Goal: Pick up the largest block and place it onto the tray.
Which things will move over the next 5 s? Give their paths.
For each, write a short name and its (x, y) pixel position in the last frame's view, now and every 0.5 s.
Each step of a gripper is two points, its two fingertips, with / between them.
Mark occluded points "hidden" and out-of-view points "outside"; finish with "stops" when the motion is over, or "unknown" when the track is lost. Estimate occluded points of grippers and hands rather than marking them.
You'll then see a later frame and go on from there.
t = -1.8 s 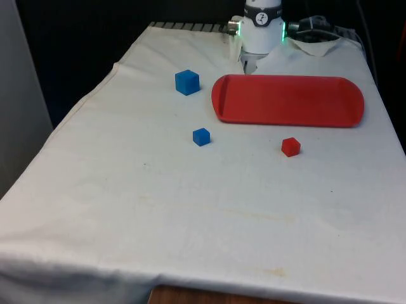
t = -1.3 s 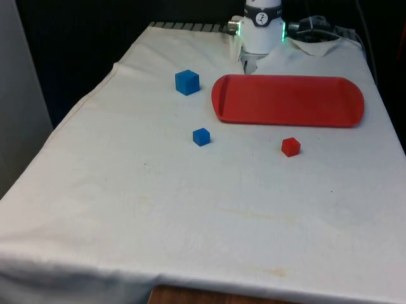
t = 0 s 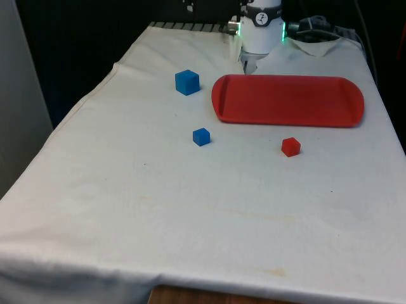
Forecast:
black robot gripper: (193, 22)/(238, 24) (187, 34)/(228, 36) (180, 45)/(219, 48) (176, 53)/(213, 57) (173, 60)/(209, 62) (171, 66)/(206, 67) (171, 70)/(205, 71) (171, 75)/(204, 75) (172, 79)/(203, 78) (174, 83)/(201, 81) (176, 86)/(199, 83)

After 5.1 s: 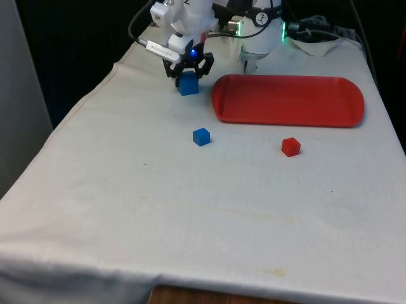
large blue cube: (188, 83) (190, 81) (192, 76) (194, 70) (197, 68) (200, 67) (208, 59) (219, 51) (237, 48) (257, 51) (272, 64)
black robot gripper: (177, 87)/(199, 84) (179, 85)/(200, 82) (181, 80)/(203, 78) (182, 75)/(205, 72) (184, 73)/(208, 70) (187, 72)/(213, 69) (194, 64)/(221, 61) (204, 56)/(232, 53) (222, 53)/(250, 48) (242, 56)/(269, 50) (257, 68)/(282, 61)

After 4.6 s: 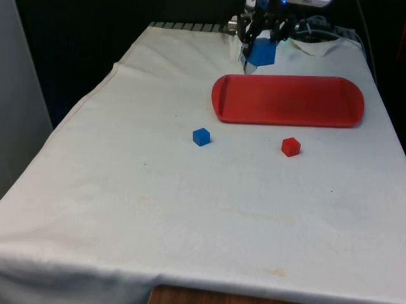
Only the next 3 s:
large blue cube: (261, 52) (275, 67) (279, 82) (279, 92) (278, 95) stops
black robot gripper: (246, 57)/(273, 51) (259, 70)/(285, 64) (265, 87)/(289, 80) (265, 94)/(288, 87) (261, 92)/(290, 87) (261, 87)/(292, 83) (261, 81)/(294, 78)

